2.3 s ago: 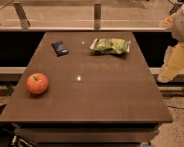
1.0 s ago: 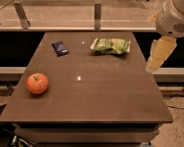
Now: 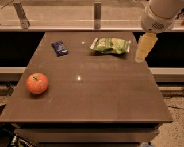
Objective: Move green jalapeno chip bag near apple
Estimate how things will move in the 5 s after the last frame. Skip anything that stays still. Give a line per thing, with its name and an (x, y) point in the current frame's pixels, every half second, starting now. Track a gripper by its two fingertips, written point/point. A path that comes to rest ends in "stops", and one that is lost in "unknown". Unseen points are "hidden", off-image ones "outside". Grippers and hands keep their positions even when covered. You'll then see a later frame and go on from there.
robot gripper: (139, 60)/(143, 20) (136, 58)/(139, 19) (131, 58)/(134, 22) (127, 59)/(129, 26) (124, 60)/(126, 29) (122, 60)/(124, 30) (120, 59)/(122, 31) (118, 59)/(120, 33) (118, 59)/(118, 36) (117, 55)/(118, 40) (117, 52)/(118, 44)

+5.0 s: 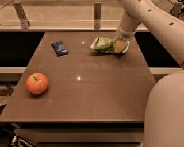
green jalapeno chip bag: (110, 45) (110, 45) (109, 45) (108, 45) (106, 46) (103, 47) (100, 51) (96, 56) (93, 62) (86, 67) (80, 71)
robot gripper: (117, 52)/(118, 44) (117, 51)/(118, 45) (117, 51)/(117, 45) (116, 50)/(116, 44) (114, 50)/(115, 45) (112, 52)/(112, 46) (109, 55)/(110, 50) (107, 61)/(107, 55) (104, 68)/(105, 61) (98, 73)/(98, 66) (92, 77)/(93, 70)

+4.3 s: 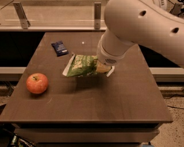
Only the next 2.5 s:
green jalapeno chip bag: (88, 66) (82, 70) (76, 74) (73, 76) (72, 78) (72, 79)
robot gripper: (100, 71)/(100, 65) (94, 75)/(94, 69) (89, 79)/(89, 73) (85, 82)/(85, 75) (85, 83)/(85, 72) (84, 85)/(85, 70)

